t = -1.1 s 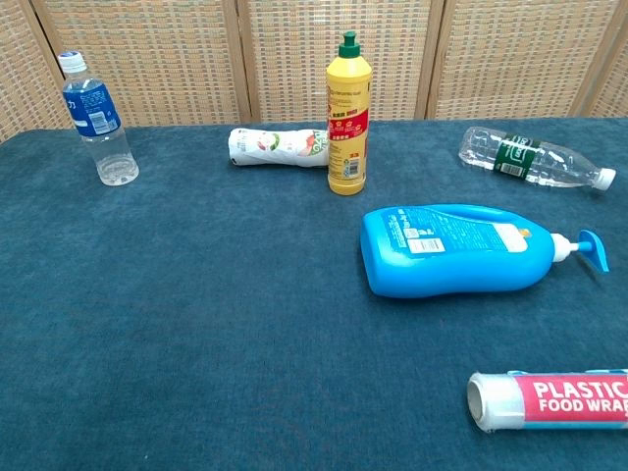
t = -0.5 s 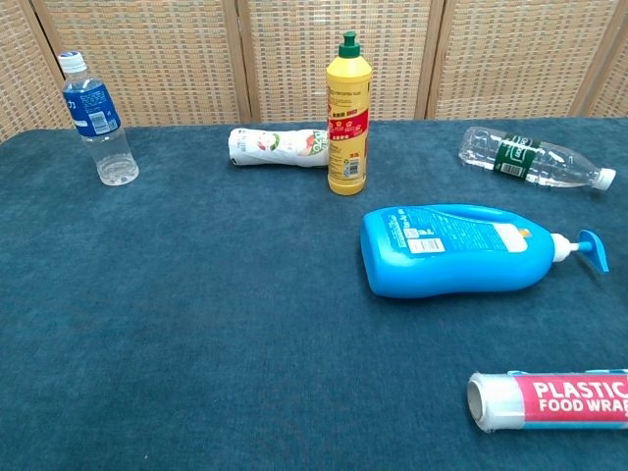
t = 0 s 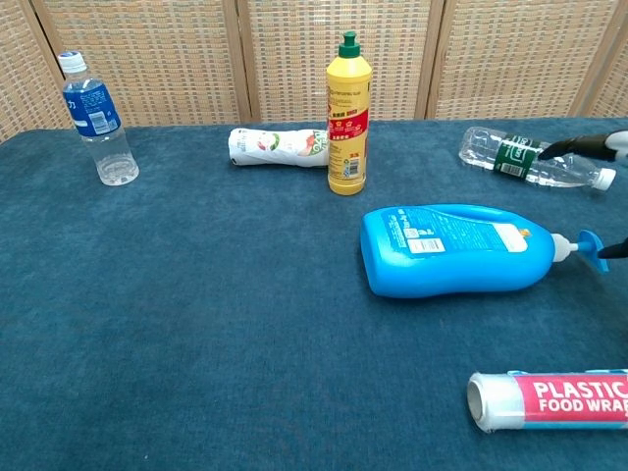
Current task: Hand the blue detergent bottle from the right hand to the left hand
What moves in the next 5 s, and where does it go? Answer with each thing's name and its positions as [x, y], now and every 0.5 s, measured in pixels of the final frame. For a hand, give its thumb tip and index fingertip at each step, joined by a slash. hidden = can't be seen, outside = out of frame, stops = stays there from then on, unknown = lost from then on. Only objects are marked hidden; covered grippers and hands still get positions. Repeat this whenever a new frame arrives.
blue detergent bottle: [463, 250] [463, 250] [463, 250] [450, 244] [437, 235] [422, 228] [397, 221] [342, 165] [276, 148] [211, 157] [175, 166]
left robot hand: outside outside outside outside outside outside outside outside outside [71, 105]/[118, 30] [178, 98]/[211, 76]
right robot hand: [600, 254]/[540, 157] [571, 275]/[518, 193] [552, 283]/[518, 216] [538, 256]/[518, 210] [533, 227]/[511, 189] [523, 197]/[498, 165] [500, 167]/[486, 130] [458, 121]/[447, 79] [390, 95]/[385, 48] [323, 92]/[316, 46] [287, 97]/[278, 53]

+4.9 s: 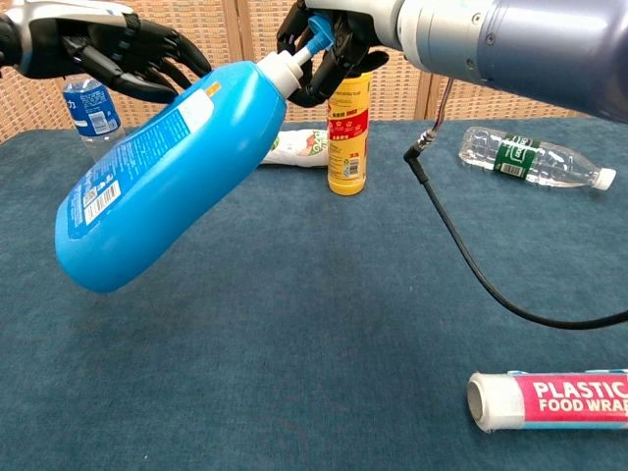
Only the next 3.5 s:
blue detergent bottle: [178, 167] [168, 166] [162, 171] [159, 169] [162, 165] [196, 168] [195, 136] [182, 116]
left robot hand: [177, 96]/[211, 75] [178, 106]/[209, 80] [167, 124]/[203, 93] [169, 124]/[196, 113] [170, 119]/[196, 109] [203, 108]/[203, 105] [191, 72]/[191, 74] [150, 43]/[154, 57]
right robot hand: [289, 97]/[280, 53] [281, 98]/[271, 54] [278, 102]/[269, 58] [278, 96]/[269, 52] [283, 94]/[275, 50] [313, 99]/[342, 19] [433, 68]/[480, 2] outside

